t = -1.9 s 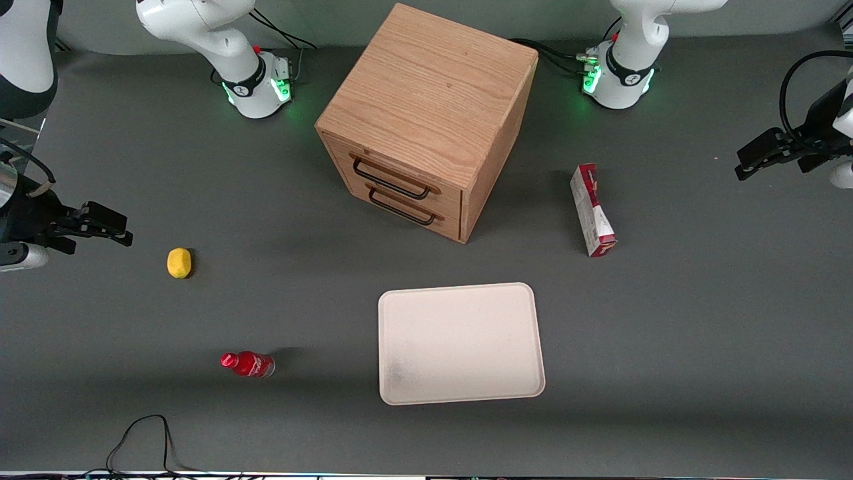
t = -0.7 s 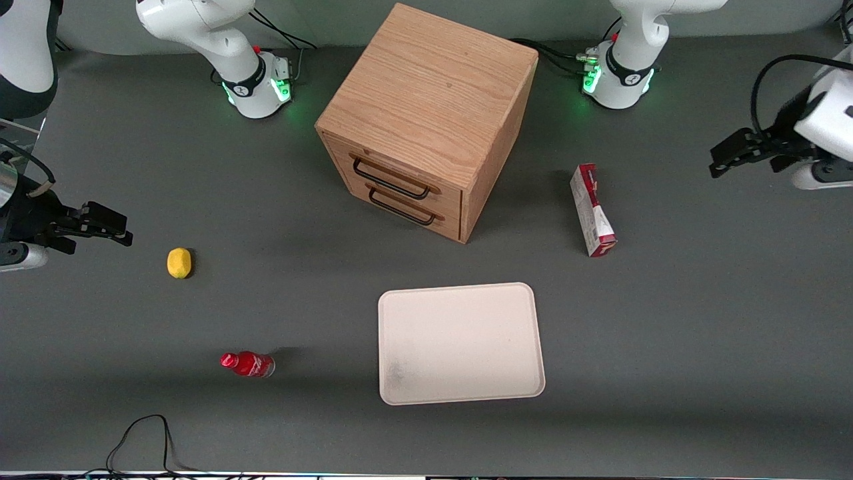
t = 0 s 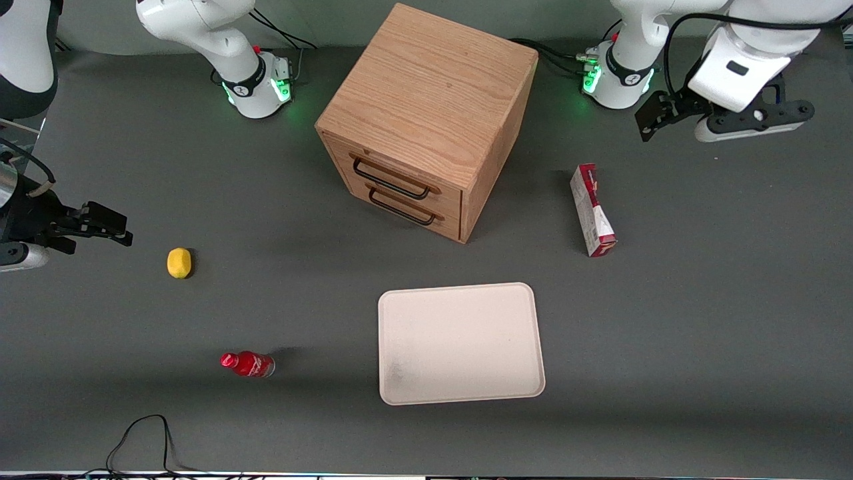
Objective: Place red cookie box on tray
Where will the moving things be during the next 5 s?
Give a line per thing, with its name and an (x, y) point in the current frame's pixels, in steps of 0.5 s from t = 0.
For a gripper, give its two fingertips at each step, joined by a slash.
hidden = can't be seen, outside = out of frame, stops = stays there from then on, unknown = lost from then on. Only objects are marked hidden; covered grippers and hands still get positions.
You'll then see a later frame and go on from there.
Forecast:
red cookie box: (593, 209) (593, 209) (593, 209) (593, 209) (593, 209) (593, 209) (590, 210) (596, 209) (626, 186) (639, 179) (611, 210)
gripper: (644, 137)/(697, 129) (639, 139)/(689, 130) (606, 180)/(650, 174) (588, 207)/(627, 202) (578, 215)/(614, 210) (574, 218)/(606, 213) (586, 216)/(593, 215) (592, 216)/(594, 216) (625, 196)/(627, 196) (657, 170)/(659, 169) (657, 201)/(659, 200)

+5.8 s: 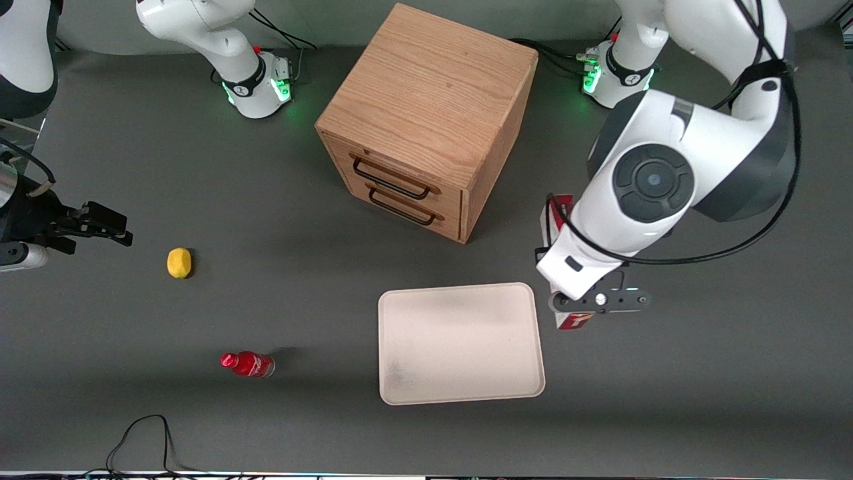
red cookie box: (565, 261) (547, 289) (530, 315) (527, 320) (525, 322) (524, 325) stops
gripper: (564, 269)/(566, 269) (552, 289)/(554, 288) (531, 320)/(533, 320) (525, 327)/(527, 327) (525, 327)/(527, 327) (526, 332)/(527, 332) (520, 335)/(532, 333) (517, 326)/(557, 320) (534, 289)/(582, 281) (556, 235)/(613, 230) (619, 247)/(675, 238)

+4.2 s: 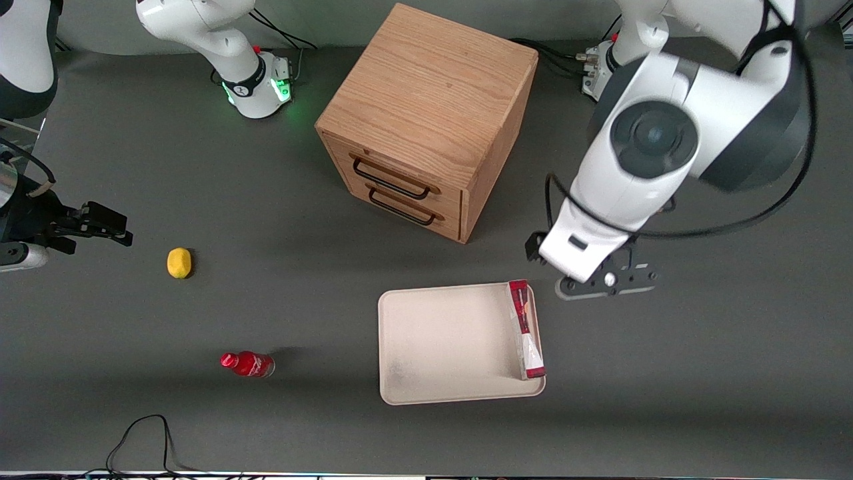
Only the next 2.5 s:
gripper: (544, 260)/(597, 253) (568, 233)/(625, 226) (679, 251)/(737, 245) (753, 239)/(814, 235) (746, 212)/(807, 209) (746, 182)/(807, 179)

